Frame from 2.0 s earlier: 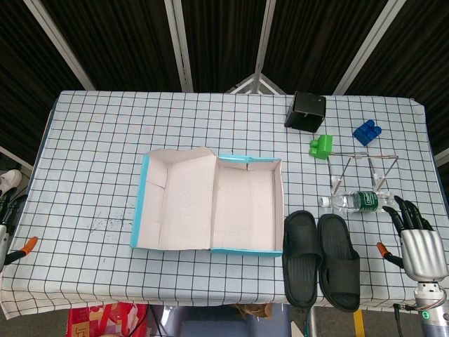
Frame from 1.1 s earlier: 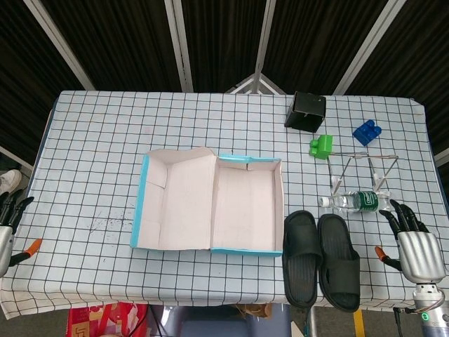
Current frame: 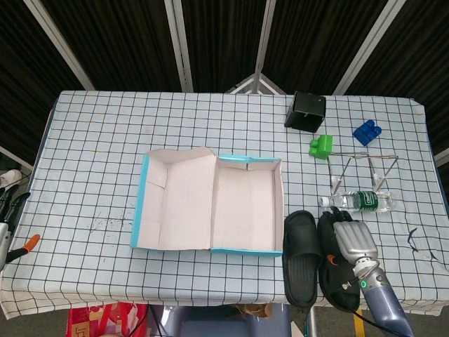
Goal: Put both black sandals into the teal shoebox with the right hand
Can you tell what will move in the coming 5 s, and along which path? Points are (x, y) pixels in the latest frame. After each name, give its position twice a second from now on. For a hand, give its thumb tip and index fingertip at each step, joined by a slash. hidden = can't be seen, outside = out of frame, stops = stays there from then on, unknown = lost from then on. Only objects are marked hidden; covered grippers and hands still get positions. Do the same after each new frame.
black sandal: (302, 258) (302, 258) (302, 258) (302, 258) (302, 258) (302, 257) (302, 255) (301, 255) (304, 253) (307, 244) (304, 230)
right robot hand: (328, 256)/(323, 213) (311, 265)/(299, 217) (306, 259)/(296, 214) (307, 256)/(297, 212) (304, 253)/(295, 209) (302, 251)/(295, 212) (303, 251)/(297, 216) (302, 247)/(298, 218) (307, 247)/(303, 216) (311, 237)/(307, 206) (311, 222)/(307, 190)

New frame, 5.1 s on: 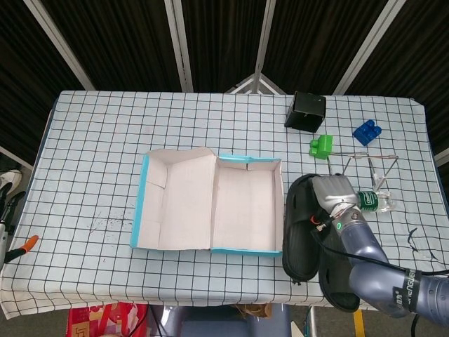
black sandal: (304, 227) (274, 204) (250, 187) (243, 183) (240, 190) (237, 197) (233, 201) (229, 205) (228, 210) (229, 215) (230, 218)
teal shoebox: (209, 203) (209, 203) (209, 203) (209, 203) (209, 203) (209, 203) (208, 206) (208, 208) (207, 211) (206, 215) (208, 218)
right robot hand: (311, 218)/(307, 186) (283, 201)/(289, 169) (265, 188)/(265, 148) (257, 188)/(257, 149) (253, 194)/(253, 157) (248, 201)/(248, 166) (244, 205)/(243, 170) (240, 208)/(237, 173) (238, 212)/(235, 177) (239, 216)/(236, 183) (240, 217)/(236, 184)

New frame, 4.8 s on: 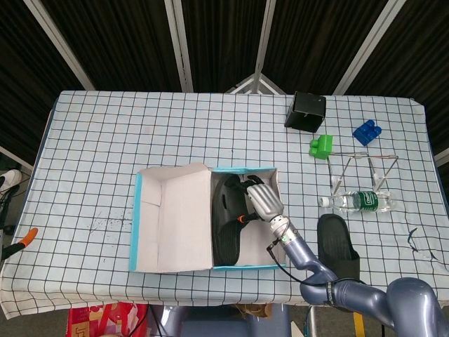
black sandal: (229, 218) (232, 216) (232, 210) (229, 206) (228, 202) (230, 199) stops
teal shoebox: (207, 219) (209, 218) (210, 208) (206, 206) (206, 202) (208, 198) stops
left robot hand: (37, 229)/(19, 187) (37, 229)/(20, 187) (38, 230)/(21, 187) (39, 230)/(23, 187) (42, 231)/(28, 188) (44, 231)/(30, 189) (45, 232)/(33, 189) (45, 232)/(33, 190) (44, 232)/(32, 190) (40, 231)/(26, 188) (34, 230)/(16, 187)
right robot hand: (239, 218)/(235, 185) (241, 216)/(238, 183) (240, 209)/(239, 177) (235, 206)/(235, 173) (234, 202)/(235, 170) (238, 201)/(238, 169) (238, 203)/(237, 168) (239, 202)/(236, 165) (240, 200)/(236, 161) (243, 187)/(241, 146) (312, 191)/(311, 145)

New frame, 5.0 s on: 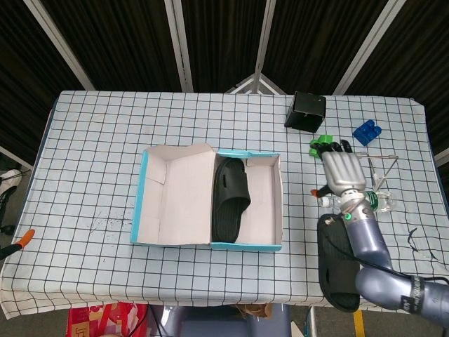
right robot hand: (312, 191)/(311, 145) (351, 234)/(352, 184) (368, 279)/(370, 229) (361, 297)/(360, 249) (352, 299)/(351, 253) (351, 301)/(350, 254) (349, 302)/(348, 256) (346, 301)/(345, 257) (344, 299)/(344, 260) (342, 297)/(344, 262) (340, 288)/(343, 256)

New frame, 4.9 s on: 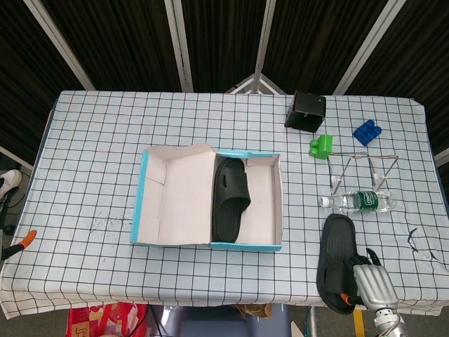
black sandal: (337, 265) (332, 233) (319, 203) (268, 187) (241, 184) (239, 191) (237, 199) (239, 196) (246, 193) (250, 195) (254, 195)
right robot hand: (342, 294)/(344, 262) (334, 265)/(339, 231) (320, 235)/(328, 199) (270, 217)/(276, 179) (242, 210)/(249, 173) (240, 212)/(250, 177) (238, 217)/(250, 184) (239, 212)/(252, 182) (245, 210)/(259, 180) (249, 212)/(263, 183) (252, 216)/(265, 188)

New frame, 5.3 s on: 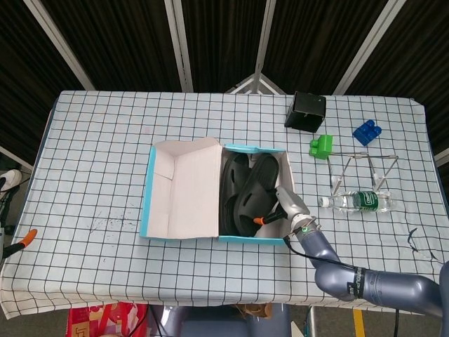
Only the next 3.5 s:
teal shoebox: (218, 192) (216, 195) (213, 200) (213, 201) stops
right robot hand: (254, 220)/(267, 191) (254, 223)/(266, 193) (254, 222)/(261, 187) (258, 220)/(262, 185) (264, 222)/(265, 180) (267, 216)/(269, 174) (285, 201)/(284, 173) (335, 224)/(329, 198)

